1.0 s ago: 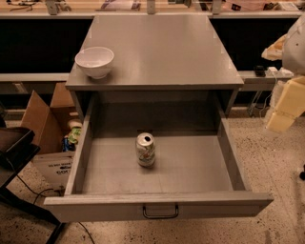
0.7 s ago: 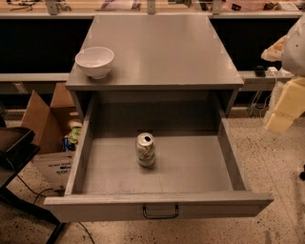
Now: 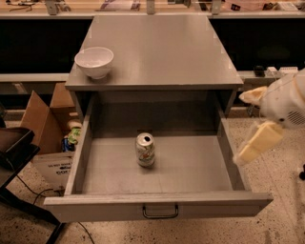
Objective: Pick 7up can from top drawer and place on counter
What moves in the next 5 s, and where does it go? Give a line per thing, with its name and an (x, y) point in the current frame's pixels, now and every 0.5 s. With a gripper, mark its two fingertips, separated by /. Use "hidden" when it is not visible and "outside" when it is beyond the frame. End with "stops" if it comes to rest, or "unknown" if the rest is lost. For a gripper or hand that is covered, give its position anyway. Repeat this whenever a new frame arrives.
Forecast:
7up can: (145, 150) (145, 150) (145, 150) (145, 150) (145, 150) (145, 149) (141, 148) (145, 144) (157, 136) (173, 102) (189, 69)
robot gripper: (240, 97)/(237, 161) (211, 102)/(205, 161) (193, 104)/(187, 160) (178, 108)/(170, 161) (156, 115)/(144, 163) (143, 123)/(134, 158) (134, 130)/(129, 153) (137, 129)/(133, 150) (150, 120)/(145, 142) (166, 84)/(160, 106) (182, 49)/(176, 70)

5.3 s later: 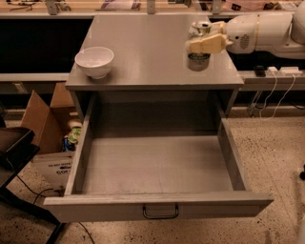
7up can: (199, 46) (200, 37) (188, 30) (173, 21) (170, 24) (171, 31) stops
robot gripper: (193, 26)/(186, 46) (193, 18)/(186, 35) (181, 15)/(175, 29) (166, 7)/(161, 18) (163, 10)/(157, 20) (165, 19)/(159, 28) (165, 21)/(159, 29) (164, 20)/(159, 29) (166, 19)/(160, 28) (169, 16)/(163, 25) (173, 13)/(166, 22)

